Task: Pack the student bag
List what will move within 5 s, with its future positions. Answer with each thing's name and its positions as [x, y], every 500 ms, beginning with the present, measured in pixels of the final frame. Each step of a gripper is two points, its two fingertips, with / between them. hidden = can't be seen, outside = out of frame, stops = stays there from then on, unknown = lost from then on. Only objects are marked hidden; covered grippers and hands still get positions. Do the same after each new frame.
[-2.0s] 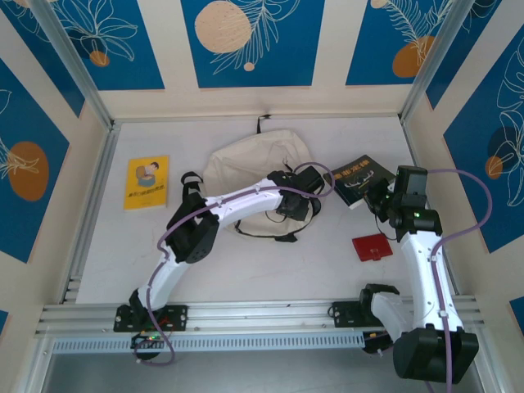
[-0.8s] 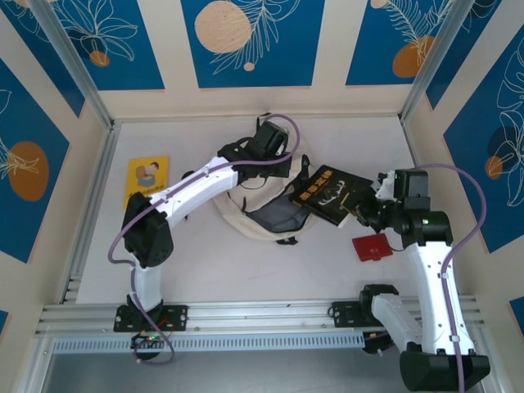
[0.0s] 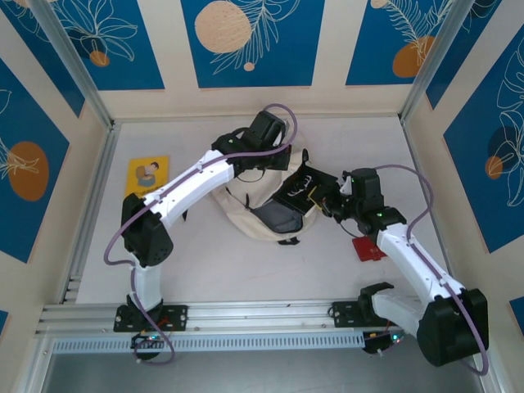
black book: [298, 188] [280, 178] hidden hidden [264, 178] hidden hidden hidden hidden hidden hidden
yellow book: [147, 182] [147, 182] [147, 182] [147, 182] [147, 182] [147, 182] [147, 182] [147, 182] [147, 182] [151, 190] [162, 205]
robot's left gripper: [286, 159]/[286, 159] [287, 154]/[287, 154] [287, 154]/[287, 154] [283, 154]/[284, 154] [280, 156]/[280, 156] [243, 165]/[264, 162] [177, 182]/[204, 171] [153, 188]/[178, 175] [149, 195]/[172, 180] [153, 199]/[174, 183] [168, 220]/[184, 203]
robot's right gripper: [310, 195]/[312, 197] [291, 187]/[293, 190] [276, 183]/[278, 186] [269, 182]/[279, 194] [287, 204]/[297, 217] [328, 203]/[341, 221] [303, 186]/[324, 197] [264, 183]/[285, 190] [255, 184]/[279, 192] [253, 184]/[277, 192] [254, 188]/[277, 197]

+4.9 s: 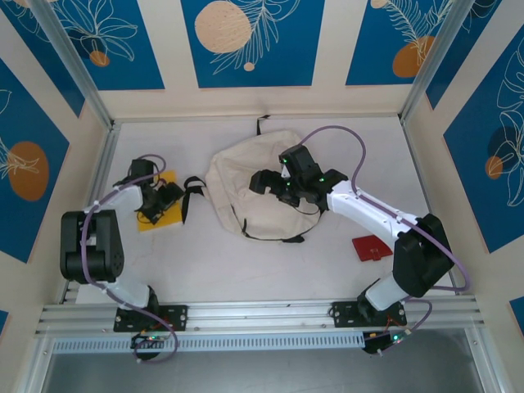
yellow book: [157, 201] [183, 225] [189, 232] [189, 232] [189, 232] [189, 232] [189, 232] [196, 225] [200, 219] [195, 224] [192, 227]
robot's left gripper: [164, 216]/[181, 199] [190, 237]/[208, 224] [193, 247]/[216, 239] [160, 232]/[188, 221] [159, 248]/[182, 235] [168, 251]/[187, 239] [171, 252]/[191, 239] [180, 243]/[196, 231] [190, 231]/[201, 218] [181, 237]/[196, 223] [172, 249]/[191, 234]
robot's right gripper: [253, 186]/[277, 195] [255, 196]/[277, 203] [247, 205]/[268, 208] [221, 218]/[238, 217] [211, 230]/[220, 230] [215, 235]/[221, 234] [215, 236]/[221, 235] [221, 231]/[225, 231] [225, 229]/[229, 229] [219, 230]/[224, 230] [220, 230]/[223, 230]

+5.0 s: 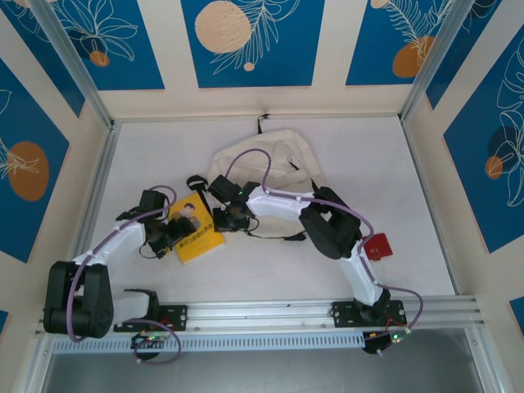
yellow book: [192, 227] [195, 221] [196, 218] [185, 202] [190, 183] [210, 168] [230, 154] [241, 158] [287, 166] [338, 178] [356, 189]
robot's left gripper: [172, 249]/[191, 234] [179, 243]/[193, 230] [189, 231]/[196, 223] [177, 221]/[180, 219] [187, 179]/[189, 177] [225, 164]/[227, 161] [235, 163]/[236, 160] [235, 168]/[237, 161] [224, 197]/[241, 182] [275, 206]/[297, 206] [295, 218]/[313, 224]
robot's right gripper: [220, 230]/[223, 230] [222, 229]/[225, 229] [224, 230]/[227, 230] [219, 225]/[230, 225] [246, 184]/[263, 195] [251, 168]/[256, 191] [249, 163]/[250, 182] [254, 165]/[254, 169] [295, 174]/[297, 177] [345, 188]/[348, 190] [365, 202]/[368, 205]

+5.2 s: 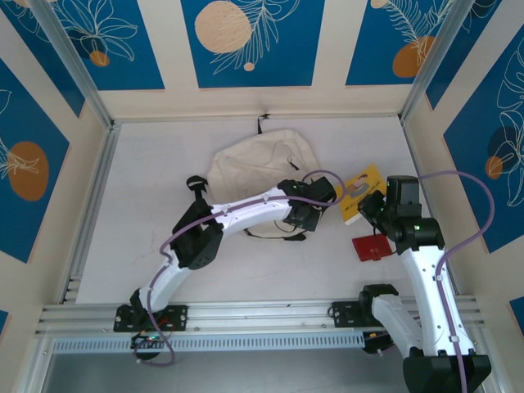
yellow book: [360, 193] [360, 193] [349, 194] [319, 201] [298, 201] [288, 194] [290, 195] [299, 200] [295, 191] [278, 185] [265, 176]
robot's left gripper: [295, 219]/[308, 223] [300, 216]/[300, 216] [280, 192]/[280, 192] [277, 165]/[277, 165] [284, 153]/[284, 153] [264, 166]/[280, 168] [277, 189]/[289, 192] [280, 185]/[280, 185] [274, 166]/[274, 166] [275, 161]/[275, 161] [274, 160]/[275, 160]
robot's right gripper: [365, 203]/[368, 206] [365, 203]/[368, 206] [358, 206]/[361, 208] [334, 209]/[336, 211] [311, 206]/[313, 209] [304, 202]/[306, 204] [305, 202]/[307, 205] [310, 205]/[313, 207] [307, 199]/[310, 202] [290, 194]/[292, 197] [278, 183]/[280, 186]

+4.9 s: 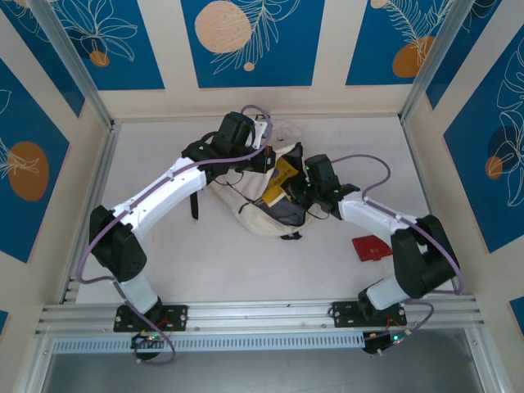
yellow book: [268, 177] [255, 171] hidden hidden hidden hidden hidden hidden hidden hidden hidden
robot's left gripper: [275, 160]/[275, 160] [270, 157]/[270, 157] [263, 159]/[271, 159] [219, 184]/[242, 178] [175, 220]/[201, 206] [167, 223]/[193, 209] [161, 219]/[188, 208] [159, 220]/[187, 209] [159, 220]/[187, 208] [175, 219]/[197, 206] [212, 216]/[225, 205]
robot's right gripper: [284, 187]/[286, 190] [263, 180]/[266, 186] [284, 196]/[294, 210] [301, 209]/[316, 218] [251, 231]/[265, 234] [234, 231]/[245, 236] [232, 227]/[244, 235] [241, 234]/[246, 237] [243, 232]/[246, 233] stops

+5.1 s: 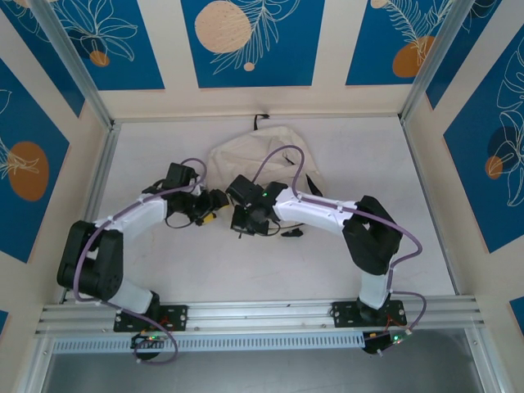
beige backpack: [264, 181] [264, 181] [264, 181] [264, 181] [261, 182] [257, 183] [253, 183] [253, 184] [253, 184] [250, 184] [241, 183]
robot's left gripper: [216, 216]/[229, 206] [229, 213]/[235, 209] [231, 213]/[231, 213] [229, 212]/[229, 212] [207, 200]/[212, 198] [200, 211]/[215, 198] [212, 208]/[219, 200] [214, 209]/[216, 207] [214, 208]/[215, 207] [206, 202]/[208, 200] [178, 209]/[191, 196]
robot's right gripper: [242, 230]/[242, 230] [235, 228]/[236, 229] [251, 233]/[251, 234] [267, 231]/[267, 231] [249, 224]/[250, 224] [224, 216]/[224, 216] [225, 219]/[225, 219] [245, 227]/[245, 227] [260, 227]/[260, 227] [267, 228]/[268, 228] [213, 229]/[214, 229]

